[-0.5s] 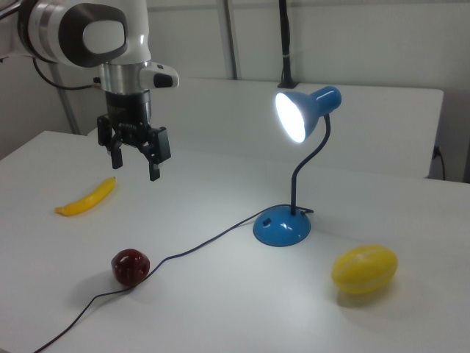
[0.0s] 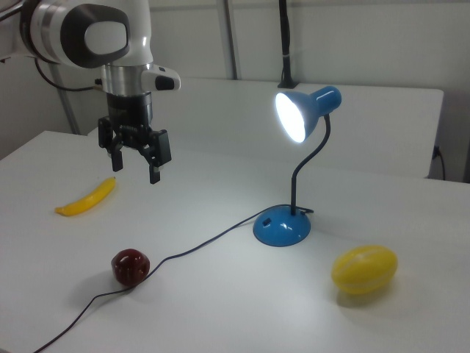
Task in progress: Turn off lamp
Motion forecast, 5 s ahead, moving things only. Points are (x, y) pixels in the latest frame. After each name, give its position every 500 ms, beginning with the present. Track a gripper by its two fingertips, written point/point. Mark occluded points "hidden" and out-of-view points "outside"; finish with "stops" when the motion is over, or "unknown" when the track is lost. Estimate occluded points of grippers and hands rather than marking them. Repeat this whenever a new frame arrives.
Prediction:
gripper: (163, 182)/(130, 172) (204, 188)/(185, 180) (256, 188)/(255, 188) (288, 205)/(288, 205) (291, 223)/(290, 222) (281, 222)/(280, 222) (272, 219)/(272, 219) (274, 221)/(274, 221) (272, 224)/(272, 224) stops

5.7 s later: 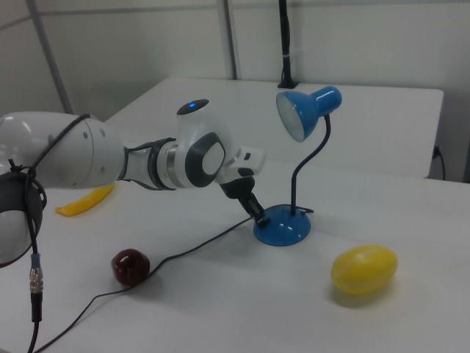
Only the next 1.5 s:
gripper: (271, 226)/(271, 225) (271, 221)/(271, 221) (238, 205)/(238, 205) (176, 183)/(176, 183)

